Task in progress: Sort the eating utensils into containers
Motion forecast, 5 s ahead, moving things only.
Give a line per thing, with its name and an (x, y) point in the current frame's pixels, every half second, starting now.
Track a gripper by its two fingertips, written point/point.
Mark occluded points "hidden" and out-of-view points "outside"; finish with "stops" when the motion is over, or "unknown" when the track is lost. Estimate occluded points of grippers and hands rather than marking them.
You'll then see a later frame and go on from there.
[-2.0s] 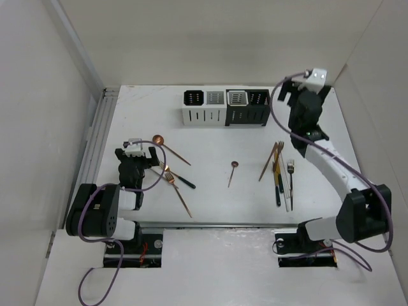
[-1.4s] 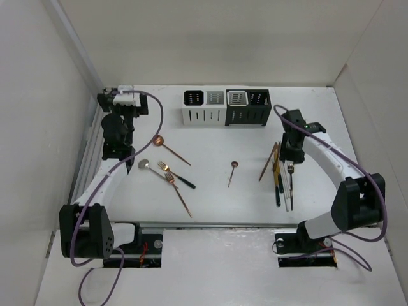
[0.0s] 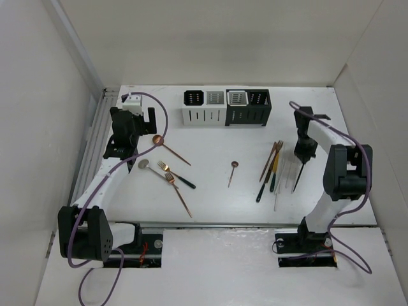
large copper spoon: (171, 150) (171, 150) (171, 150) (171, 150) (171, 150) (165, 148) (164, 134) (189, 90) (193, 74) (196, 84) (200, 88)
gold fork with dark green handle: (177, 175) (177, 175) (177, 175) (177, 175) (177, 175) (169, 172) (160, 169) (162, 167) stops
copper fork: (178, 194) (178, 194) (178, 194) (178, 194) (178, 194) (174, 197) (168, 200) stops
robot's left gripper: (127, 118)/(152, 118) (136, 133)/(154, 128) (140, 142)/(155, 138) (149, 147)/(166, 145) (157, 150)/(173, 149) (165, 147)/(167, 147) (159, 126)/(161, 126) (185, 75)/(186, 75) (191, 65)/(192, 65) (181, 85)/(196, 88) (112, 82)/(130, 74)
robot's right gripper: (305, 163)/(305, 163) (276, 68)/(276, 68) (264, 88)/(264, 88) (251, 95)/(263, 97) (252, 81)/(268, 85) (256, 78)/(273, 83) (262, 72)/(279, 77) (257, 78)/(274, 82) (256, 80)/(273, 83) (231, 92)/(253, 86) (176, 148)/(184, 131)

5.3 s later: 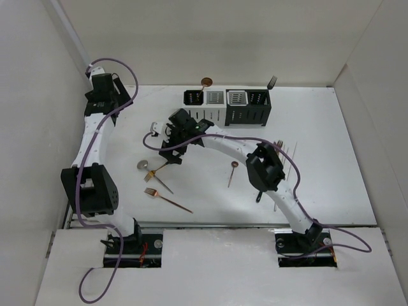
gold fork with dark green handle: (163, 166) (163, 163) (169, 158) (236, 69) (263, 73) (267, 77) hidden hidden hidden hidden hidden
silver spoon: (155, 177) (154, 170) (150, 149) (149, 145) (149, 145) (149, 145) (149, 145) (145, 128) (155, 98) (191, 67) (199, 82)
robot's left gripper: (109, 109)/(125, 100) (107, 106)/(124, 98) (108, 107)/(124, 99) (111, 115)/(128, 110) (125, 136)/(142, 133) (140, 146)/(157, 144) (145, 146)/(155, 144) (149, 141)/(151, 141) (145, 85)/(146, 85) (192, 73)/(193, 73) (191, 84)/(203, 87)
robot's right gripper: (169, 163)/(173, 145) (168, 168)/(169, 160) (171, 161)/(172, 160) (220, 76)/(221, 75) (260, 81)/(262, 81) (264, 84)/(265, 84) (258, 92)/(262, 94) (258, 81)/(269, 85) (262, 69)/(274, 73) (264, 72)/(276, 75) (264, 70)/(279, 73)

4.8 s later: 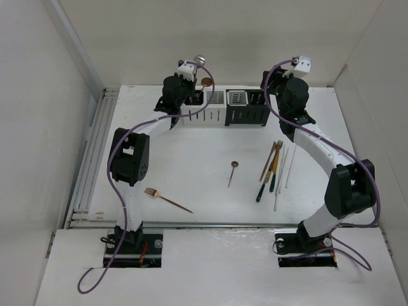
silver spoon: (196, 75) (202, 89) stops
copper fork: (168, 200) (168, 200) (168, 200) (168, 200) (167, 193) (170, 188) (242, 53) (263, 68) (265, 79) (261, 89) (261, 89)
robot's left gripper: (195, 78)/(196, 78) (184, 83)/(202, 89) (88, 86)/(112, 75) (83, 124)/(105, 109) (81, 126)/(104, 110) (80, 125)/(103, 109) (94, 107)/(117, 97) (110, 98)/(133, 92) (149, 100)/(171, 104) (215, 136)/(227, 150) (228, 158)/(240, 173)
robot's right gripper: (265, 71)/(277, 74) (254, 73)/(275, 71) (176, 167)/(184, 150) (173, 205)/(178, 186) (170, 197)/(172, 194) (174, 186)/(174, 186) (241, 59)/(241, 59) (262, 79)/(262, 79) (259, 91)/(263, 92) (264, 89)/(279, 95) (285, 80)/(303, 89)

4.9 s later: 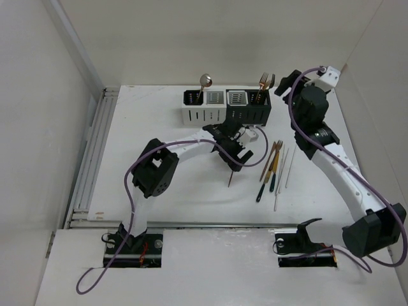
small copper spoon: (233, 173) (233, 173) (221, 159) hidden (192, 77) (193, 91) hidden (199, 97) stops
white chopstick: (291, 166) (291, 166) (291, 166) (291, 166) (291, 166) (291, 166) (294, 168) (300, 167) hidden hidden (230, 86)
robot's left gripper: (229, 156)/(240, 170) (231, 167)/(236, 174) (225, 155)/(226, 156) (182, 43)/(184, 43) (191, 75)/(192, 75) (189, 90)/(198, 93) (179, 85)/(193, 88) (168, 83)/(184, 86) (160, 91)/(176, 94) (156, 98)/(173, 101) (156, 98)/(172, 101)
robot's right gripper: (283, 78)/(302, 87) (286, 90)/(305, 98) (286, 90)/(307, 96) (270, 92)/(289, 96) (279, 96)/(297, 102) (295, 141)/(303, 147) (293, 163)/(301, 167) (301, 163)/(301, 163) (290, 57)/(290, 57) (239, 80)/(239, 80) (240, 98)/(254, 100)

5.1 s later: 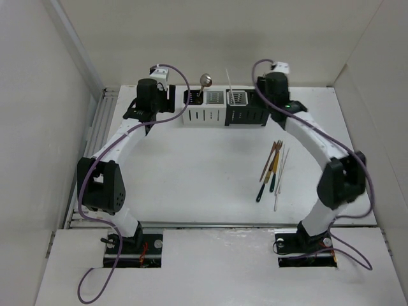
white chopstick: (283, 171) (283, 171) (282, 171) (282, 170) (282, 170) (282, 170) (282, 170) (282, 170) (282, 170) (290, 142) hidden
robot's left gripper: (156, 98)/(172, 101) (168, 104)/(184, 109) (173, 111)/(188, 116) (173, 111)/(188, 117) (172, 111)/(187, 117) (171, 112)/(187, 117) (170, 111)/(186, 117) stops
robot's right gripper: (255, 95)/(267, 97) (282, 163)/(288, 165) (283, 162)/(284, 162) (280, 160)/(281, 160) (277, 159)/(277, 159) (280, 156)/(280, 156) (284, 159)/(288, 159) (284, 161)/(289, 162) (282, 161)/(286, 162) (288, 160)/(288, 160) (273, 39)/(273, 39)

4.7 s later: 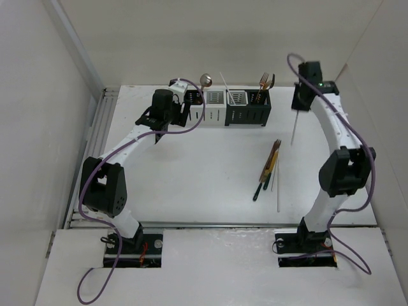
white chopstick: (296, 120) hidden hidden (229, 90) (229, 90) (229, 90) (229, 90) (229, 90) (229, 90) hidden (229, 90)
white chopstick: (278, 187) (278, 187) (278, 187) (278, 187) (278, 187) (278, 187) (280, 187) (270, 145) (254, 82) hidden (228, 88)
robot's left gripper: (167, 109)/(184, 115) (169, 110)/(185, 116) (169, 109)/(186, 116) (186, 112)/(202, 121) (227, 127)/(241, 138) (203, 126)/(218, 135) (177, 126)/(194, 133) (169, 123)/(186, 129) (164, 122)/(181, 126) stops
robot's right gripper: (299, 108)/(299, 108) (245, 42)/(245, 42) (233, 78)/(233, 78) (238, 85)/(261, 84) (276, 160)/(287, 164) (278, 176)/(283, 178) (279, 176)/(279, 176) (298, 132)/(298, 132) (254, 60)/(254, 60) (235, 81)/(235, 81) (250, 83)/(258, 83)

